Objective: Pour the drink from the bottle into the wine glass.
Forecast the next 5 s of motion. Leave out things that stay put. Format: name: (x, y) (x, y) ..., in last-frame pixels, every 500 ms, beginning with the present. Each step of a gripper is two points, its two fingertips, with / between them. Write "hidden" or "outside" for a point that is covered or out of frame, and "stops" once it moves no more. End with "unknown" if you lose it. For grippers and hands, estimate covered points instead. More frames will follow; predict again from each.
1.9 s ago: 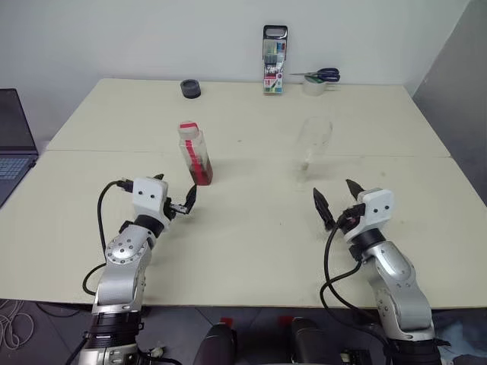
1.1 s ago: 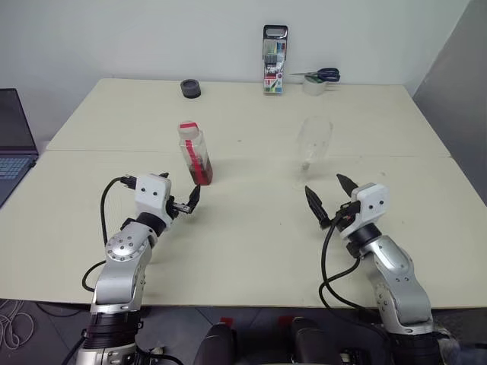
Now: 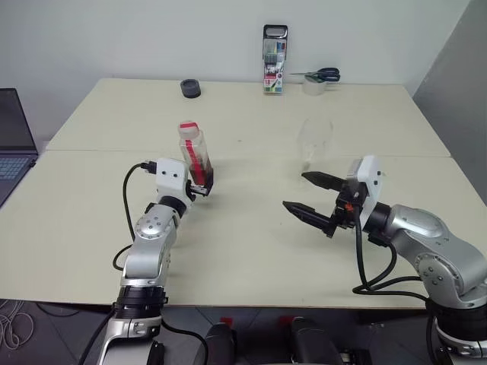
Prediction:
clear plastic drink bottle with red stripe: (196, 156) (196, 156) (196, 156) (201, 157) (212, 159) (251, 176) (268, 185) stops
white bottle cap with red stripe: (188, 129) (188, 129) (188, 129) (194, 130) (208, 133) (251, 151) (268, 159) (270, 161) (270, 160) stops
left gripper: (182, 160)/(212, 167) (182, 150)/(214, 156) (182, 140)/(216, 146) (188, 137)/(220, 143) (202, 139)/(226, 145) (255, 156)/(267, 170) (278, 168)/(285, 186) (281, 170)/(286, 188) (281, 169)/(286, 186) (282, 167)/(287, 185) (283, 166)/(288, 183)
right gripper: (282, 202)/(301, 174) (281, 201)/(299, 173) (280, 200)/(297, 171) (279, 198)/(296, 168) (279, 193)/(297, 164) (272, 179)/(294, 149) (256, 171)/(281, 146) (254, 165)/(272, 149) (262, 161)/(280, 141) (271, 158)/(292, 129) (259, 159)/(282, 138)

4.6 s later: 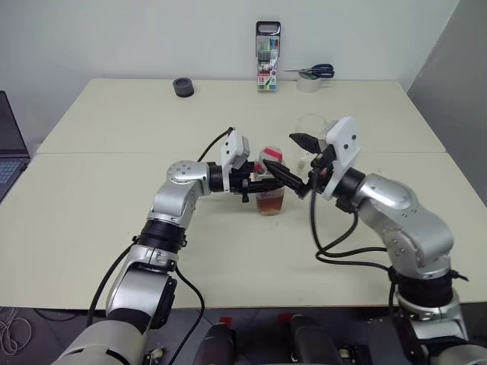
clear plastic drink bottle with red stripe: (270, 185) (269, 184) (269, 184) (268, 185) (268, 182) (269, 174) stops
right gripper: (263, 160)/(288, 135) (258, 159)/(280, 138) (254, 159)/(272, 141) (250, 167)/(261, 149) (255, 160)/(272, 129) (253, 154)/(284, 134) (253, 144)/(283, 133) (253, 148)/(271, 136) (250, 160)/(257, 137) (253, 154)/(277, 122) (254, 154)/(279, 123)

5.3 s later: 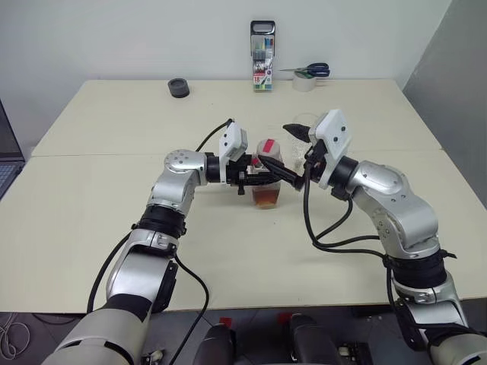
white bottle cap with red stripe: (269, 148) (265, 149) (266, 148) (267, 148) (268, 148) (267, 148) (267, 148) (266, 149) (267, 149) (265, 152) (291, 161)
right gripper: (258, 155)/(282, 126) (269, 160)/(294, 131) (254, 158)/(277, 128) (250, 153)/(275, 124) (253, 150)/(280, 123) (253, 153)/(280, 127) (253, 156)/(279, 130) (252, 161)/(277, 135) (254, 158)/(273, 139) (255, 158)/(269, 140) (280, 167)/(295, 152)

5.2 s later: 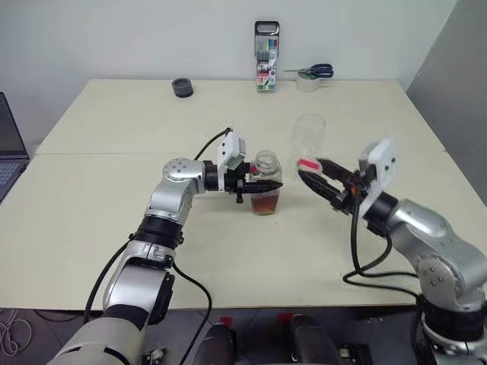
clear plastic drink bottle with red stripe: (266, 183) (233, 163) (206, 154) (167, 147) (156, 148) (154, 148) (154, 148) (154, 148) (156, 148) (154, 149) (152, 149)
white bottle cap with red stripe: (308, 166) (318, 213) (336, 224) (334, 224) hidden hidden hidden hidden hidden hidden (330, 222)
left gripper: (277, 166)/(283, 184) (240, 145)/(249, 160) (208, 136)/(222, 148) (158, 129)/(180, 135) (145, 129)/(167, 134) (134, 144)/(173, 151) (135, 159)/(171, 168) (135, 167)/(167, 178) (155, 174)/(185, 189) (197, 172)/(216, 198) (208, 167)/(222, 198)
right gripper: (298, 171)/(314, 159) (308, 215)/(329, 202) (332, 231)/(352, 208) (298, 218)/(317, 192) (248, 202)/(268, 175) (246, 201)/(267, 174) (254, 208)/(275, 183) (266, 214)/(289, 190) (286, 210)/(312, 192) (293, 184)/(321, 175) (292, 170)/(315, 163)

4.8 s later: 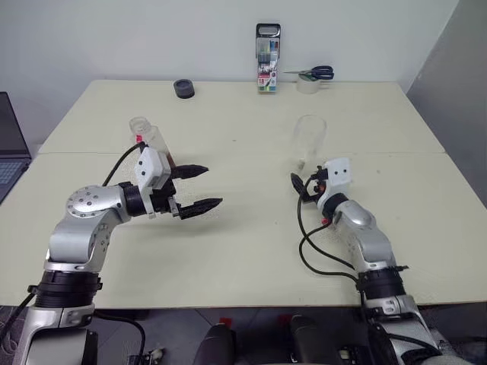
clear wine glass: (307, 149) (306, 148) (284, 150) (249, 156) (241, 161) (239, 162) (239, 162) (240, 163) (240, 163) (248, 162) (250, 162)
left gripper: (208, 169)/(223, 199) (206, 164)/(222, 195) (193, 154)/(211, 185) (177, 143)/(198, 174) (178, 141)/(199, 173) (179, 140)/(199, 173) (179, 140)/(200, 173) (175, 155)/(197, 182) (166, 179)/(191, 198) (141, 172)/(170, 182) (136, 162)/(167, 171)
right gripper: (291, 173)/(319, 165) (292, 166)/(309, 161) (273, 166)/(282, 163) (239, 174)/(247, 170) (232, 179)/(245, 172) (227, 183)/(249, 171) (230, 188)/(253, 174) (245, 204)/(265, 185) (261, 225)/(277, 201) (258, 232)/(273, 200) (256, 236)/(269, 202)

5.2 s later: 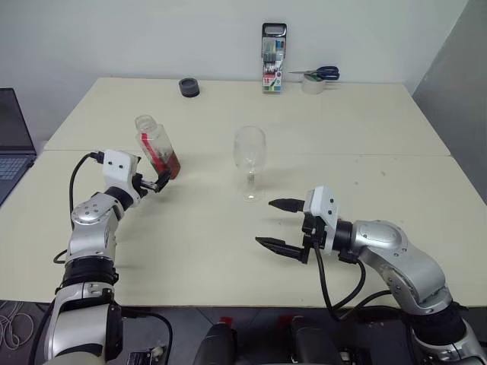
clear plastic drink bottle with red stripe: (158, 148) (158, 148) (160, 148) (171, 141) (205, 111) (214, 112) (215, 109) (216, 101) stops
left gripper: (140, 157)/(170, 168) (142, 154)/(172, 162) (150, 150)/(175, 157) (162, 140)/(184, 148) (199, 104)/(217, 117) (213, 98)/(218, 121) (216, 93)/(214, 119) (216, 83)/(209, 111) (211, 84)/(206, 111) stops
right gripper: (255, 238)/(268, 203) (252, 233)/(265, 196) (249, 227)/(263, 190) (250, 213)/(268, 179) (260, 179)/(283, 150) (266, 169)/(290, 143) (269, 167)/(293, 138) (272, 170)/(293, 139) (267, 172)/(288, 141) (259, 175)/(280, 144) (254, 175)/(277, 144)

